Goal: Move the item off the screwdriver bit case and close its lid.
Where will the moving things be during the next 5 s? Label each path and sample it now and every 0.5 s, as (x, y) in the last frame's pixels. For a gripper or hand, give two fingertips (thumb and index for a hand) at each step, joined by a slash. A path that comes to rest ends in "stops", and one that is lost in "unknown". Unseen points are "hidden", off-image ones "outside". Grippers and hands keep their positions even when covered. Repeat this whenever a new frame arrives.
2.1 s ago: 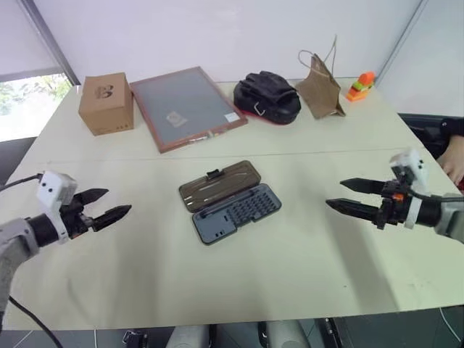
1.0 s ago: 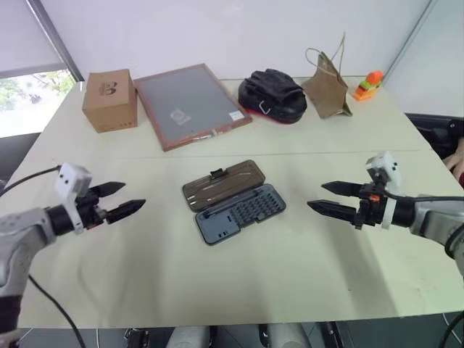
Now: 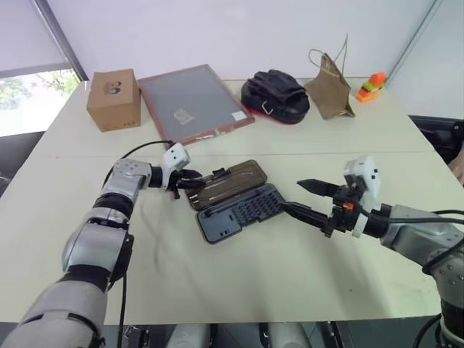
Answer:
screwdriver bit case with translucent lid: (233, 202) (233, 202) (238, 210) (238, 212) (233, 212) (233, 212) (233, 212) (233, 212) (232, 212) (229, 212) (225, 212)
left gripper: (202, 175)/(206, 183) (204, 176)/(206, 179) (217, 175)/(218, 178) (222, 170)/(225, 176) (202, 143)/(208, 163) (195, 202)/(197, 205) (202, 227)/(203, 230) (204, 226)/(204, 229) (204, 227)/(204, 230) (206, 211)/(206, 214) (209, 184)/(210, 187)
right gripper: (297, 183)/(279, 203) (294, 179)/(277, 200) (296, 184)/(278, 204) (296, 181)/(277, 200) (293, 179)/(276, 198) (284, 169)/(268, 188) (275, 157)/(257, 177) (265, 170)/(255, 183) (260, 179)/(257, 183) (259, 176)/(258, 178) (258, 173)/(257, 176)
human hand: (451, 170)/(460, 183) (443, 165)/(454, 178) (438, 153)/(446, 167) (441, 160)/(450, 174) (443, 172)/(453, 183) (445, 171)/(454, 182) (442, 170)/(450, 181) (439, 170)/(448, 182) stops

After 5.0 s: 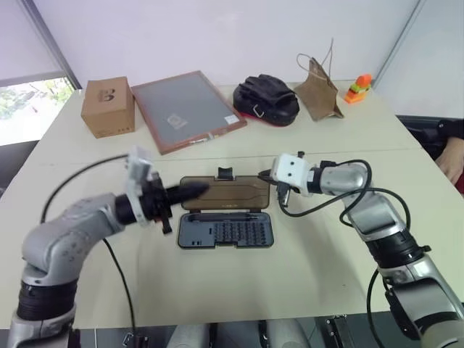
screwdriver bit case with translucent lid: (225, 212) (225, 213) (225, 218) (224, 227) (226, 231) stops
left gripper: (209, 184)/(210, 187) (195, 173)/(195, 175) (201, 193)/(201, 196) (203, 207)/(203, 210) (205, 208)/(205, 211) (217, 175)/(218, 177) (227, 196)/(227, 198) (228, 210)/(227, 212) stops
right gripper: (258, 173)/(257, 176) (258, 172)/(256, 180) (271, 154)/(264, 168) (302, 115)/(286, 130) (277, 156)/(265, 165) (233, 228)/(232, 231) (219, 252)/(219, 254) (219, 252)/(219, 254) (219, 251)/(219, 254) (222, 253)/(222, 255) (224, 254)/(225, 257)

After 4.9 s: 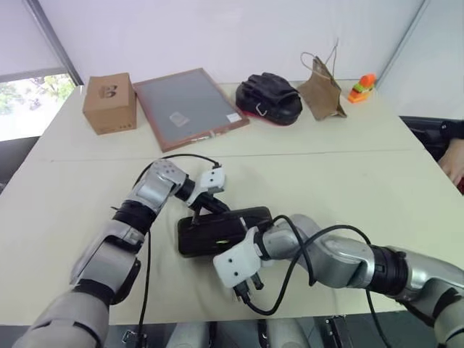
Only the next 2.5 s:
screwdriver bit case with translucent lid: (225, 232) (225, 232) (235, 226) (229, 227) (226, 227) (224, 226)
left gripper: (231, 211)/(229, 213) (229, 210)/(228, 213) (255, 200)/(254, 203) (251, 201)/(250, 204) (245, 202)/(244, 205) (240, 202)/(239, 205)
right gripper: (224, 254)/(225, 257) (224, 254)/(225, 257) (236, 227)/(236, 230) (226, 224)/(226, 227) (221, 236)/(221, 239) (224, 243)/(224, 246)
human hand: (442, 172)/(451, 183) (442, 174)/(451, 185) (454, 178)/(461, 189) (445, 175)/(453, 187) (439, 172)/(448, 184) (437, 171)/(446, 183)

